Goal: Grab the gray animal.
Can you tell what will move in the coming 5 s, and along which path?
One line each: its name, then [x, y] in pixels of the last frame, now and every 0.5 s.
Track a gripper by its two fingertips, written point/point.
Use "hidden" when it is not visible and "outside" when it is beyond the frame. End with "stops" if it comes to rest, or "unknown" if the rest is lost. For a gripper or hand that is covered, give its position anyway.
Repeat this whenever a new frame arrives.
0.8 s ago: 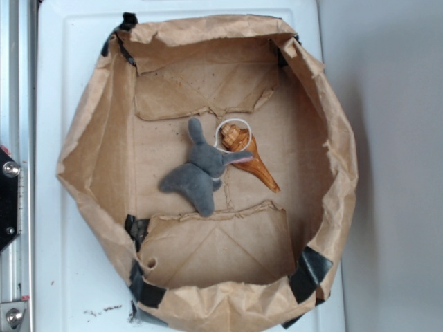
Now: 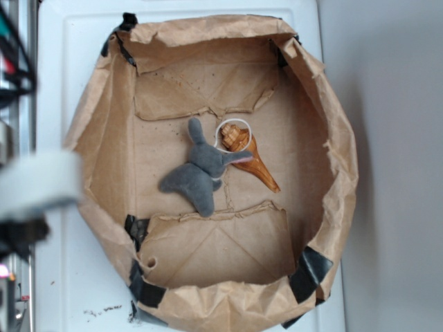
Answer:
gray plush bunny: [199, 172] [199, 172] hidden hidden [199, 172] [206, 159] [195, 158] [192, 161] [192, 162] hidden hidden
orange spiral seashell: [248, 155] [248, 155] [248, 155] [248, 155] [248, 155] hidden [269, 143] stops
black robot gripper: outside [166, 239]/[166, 131] [198, 239]/[191, 131] [220, 236]/[209, 131] [232, 230]/[218, 131] [274, 217]/[257, 129] [261, 213]/[244, 116] [233, 208]/[210, 116] [217, 201]/[192, 127] [207, 199]/[185, 140] [197, 203]/[181, 153]

